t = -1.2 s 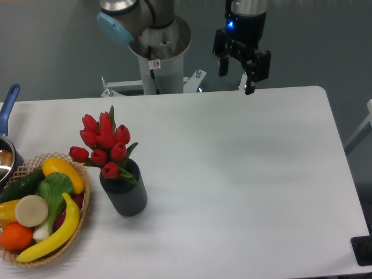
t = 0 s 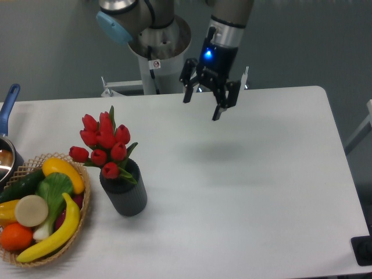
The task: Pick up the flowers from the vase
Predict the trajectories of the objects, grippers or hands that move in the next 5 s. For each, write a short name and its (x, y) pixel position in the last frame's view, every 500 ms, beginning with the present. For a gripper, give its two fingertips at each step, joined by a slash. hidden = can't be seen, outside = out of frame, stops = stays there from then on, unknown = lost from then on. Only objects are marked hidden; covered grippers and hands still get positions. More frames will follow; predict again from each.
red tulip bouquet: (106, 151) (106, 151) (106, 151) (105, 152) (104, 153) (104, 152) (104, 152) (104, 152) (104, 152) (102, 153) (97, 155)
gripper: (214, 119)/(187, 103) (180, 137)/(156, 116) (154, 150)/(132, 126) (138, 163)/(119, 136) (132, 170)/(112, 141) (131, 172)/(112, 144) (132, 175)/(114, 147) (137, 172)/(121, 146) (123, 170)/(107, 142) (118, 173)/(103, 146) (112, 169)/(104, 155)

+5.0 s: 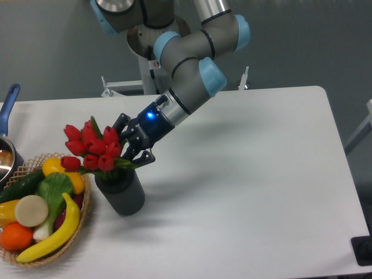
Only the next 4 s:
red tulip bouquet: (97, 155) (96, 152) (95, 149) (97, 139) (102, 128) (107, 120) (114, 111) (124, 104) (134, 96)
gripper: (112, 169)/(104, 155) (112, 168)/(105, 156) (110, 163)/(103, 153) (109, 155)/(102, 144) (116, 143)/(108, 133) (120, 137)/(110, 126) (121, 129)/(111, 118) (131, 122)/(120, 109) (143, 116)/(131, 103)

